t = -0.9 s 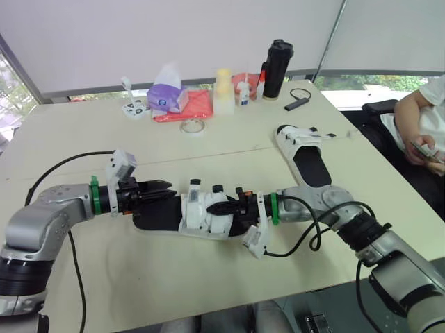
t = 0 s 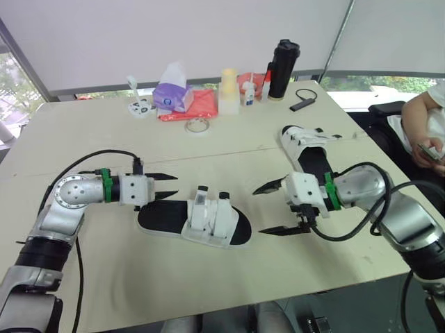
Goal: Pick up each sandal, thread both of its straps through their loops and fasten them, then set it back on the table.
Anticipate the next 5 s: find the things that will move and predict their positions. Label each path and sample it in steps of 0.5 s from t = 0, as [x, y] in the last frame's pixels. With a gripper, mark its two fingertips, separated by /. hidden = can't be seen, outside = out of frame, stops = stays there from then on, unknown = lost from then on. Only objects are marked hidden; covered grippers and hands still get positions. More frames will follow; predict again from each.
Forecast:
white sandal with black insole: [195, 220] [198, 219] [199, 218] [201, 217] [202, 216] [193, 184] [191, 185] [193, 186] [193, 186] [188, 181] [181, 172]
left gripper: [178, 178]/[179, 191] [190, 171]/[189, 203] [207, 189]/[203, 203] [220, 198]/[216, 193] [226, 207]/[223, 205] [207, 157]/[206, 160] [204, 157]/[204, 160] [212, 161]/[210, 164] [213, 162]/[211, 165] [202, 154]/[201, 157] [186, 140]/[185, 144]
right gripper: [252, 194]/[258, 232] [252, 198]/[256, 236] [256, 199]/[258, 236] [258, 197]/[259, 234] [259, 196]/[259, 233] [251, 194]/[250, 231] [246, 193]/[244, 229] [246, 192]/[243, 227] [245, 192]/[242, 228] [244, 194]/[241, 230] [242, 196]/[239, 232]

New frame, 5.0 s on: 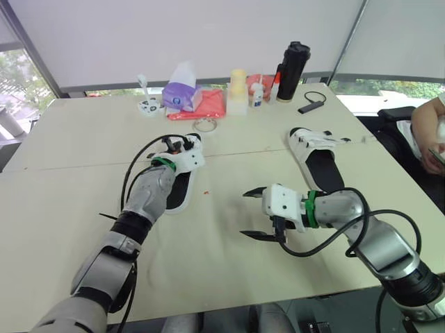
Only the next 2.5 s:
white sandal with black insole: [181, 172] [165, 176] [174, 183] [186, 175] [191, 171] [194, 168]
left gripper: [186, 140]/[185, 144] [162, 148]/[161, 152] [168, 156]/[168, 159] [179, 143]/[186, 146] [186, 135]/[195, 136] [191, 130]/[197, 131]
right gripper: [242, 196]/[239, 232] [234, 201]/[230, 237] [233, 202]/[229, 239] [231, 201]/[226, 238] stops

